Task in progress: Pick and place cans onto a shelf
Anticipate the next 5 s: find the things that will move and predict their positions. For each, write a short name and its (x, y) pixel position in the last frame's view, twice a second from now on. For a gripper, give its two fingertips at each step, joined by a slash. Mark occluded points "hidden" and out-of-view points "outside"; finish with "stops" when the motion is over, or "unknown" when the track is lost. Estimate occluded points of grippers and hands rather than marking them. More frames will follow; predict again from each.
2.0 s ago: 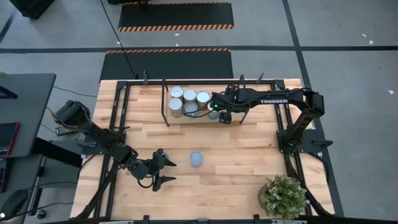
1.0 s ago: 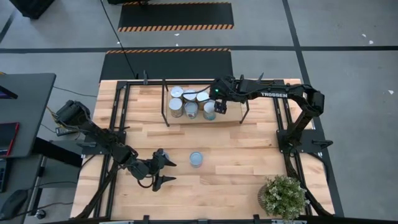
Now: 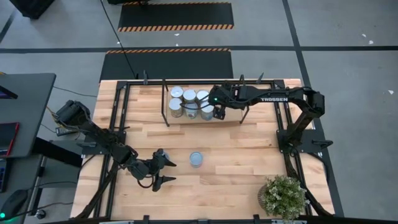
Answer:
robot's left gripper: (176, 166)/(176, 178) (176, 167)/(176, 179) (176, 167)/(175, 180) (178, 161)/(179, 173) (181, 152)/(184, 163) (179, 158)/(181, 169) (179, 158)/(181, 169) (179, 158)/(181, 169) (179, 158)/(181, 169) stops
robot's right gripper: (215, 107)/(220, 93) (216, 107)/(221, 93) (208, 134)/(212, 119) (198, 160)/(201, 143) (189, 164)/(194, 148) (188, 163)/(193, 148) (195, 162)/(201, 148) (200, 160)/(203, 148) (209, 141)/(210, 128) (217, 123)/(219, 110) (219, 109)/(222, 98)

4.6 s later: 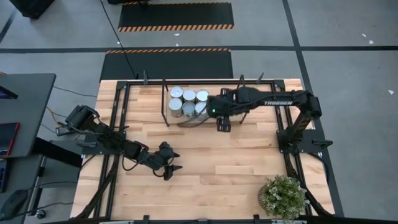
short silver can: hidden hidden hidden hidden hidden hidden hidden (162, 159) (162, 159) (178, 160) (191, 160)
robot's left gripper: (180, 156)/(182, 167) (180, 155)/(183, 166) (180, 154)/(183, 165) (180, 155)/(183, 165) (180, 155)/(183, 166) (182, 155)/(184, 166) (179, 163)/(178, 175) (161, 157)/(161, 168) (149, 154)/(151, 165) (176, 158)/(176, 170) (178, 155)/(179, 162)
robot's right gripper: (218, 119)/(220, 106) (220, 107)/(222, 96) (218, 116)/(219, 105) (215, 119)/(216, 107) (216, 119)/(217, 106) (217, 117)/(218, 103) (210, 137)/(211, 122) (207, 152)/(206, 136) (208, 158)/(207, 142) (208, 161)/(207, 145) (209, 162)/(209, 146)

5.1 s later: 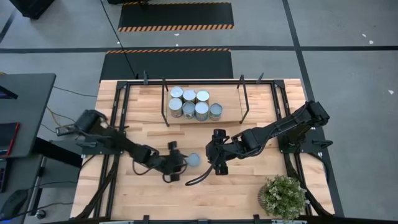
short silver can: (193, 160) (201, 159) (208, 158) (213, 158) hidden hidden hidden hidden hidden hidden hidden
robot's left gripper: (185, 156)/(186, 163) (192, 156)/(192, 161) (202, 154)/(203, 159) (200, 158)/(200, 163) (191, 164)/(191, 169) (188, 163)/(189, 168) stops
robot's right gripper: (209, 162)/(209, 146) (214, 164)/(213, 148) (216, 165)/(214, 149) (214, 161)/(216, 146) (210, 164)/(211, 148) (211, 162)/(214, 147) (215, 160)/(217, 148) (225, 142)/(224, 129) (228, 126)/(227, 114) (230, 122)/(227, 111) (232, 121)/(230, 106)

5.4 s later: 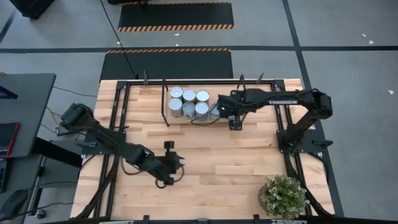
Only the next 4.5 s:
robot's left gripper: (185, 159)/(186, 164) (176, 141)/(176, 146) (165, 128)/(166, 133) (159, 125)/(160, 129) (157, 135)/(157, 135) stops
robot's right gripper: (231, 121)/(232, 106) (227, 136)/(228, 120) (234, 132)/(236, 116) (244, 125)/(246, 111) (250, 123)/(251, 110) stops

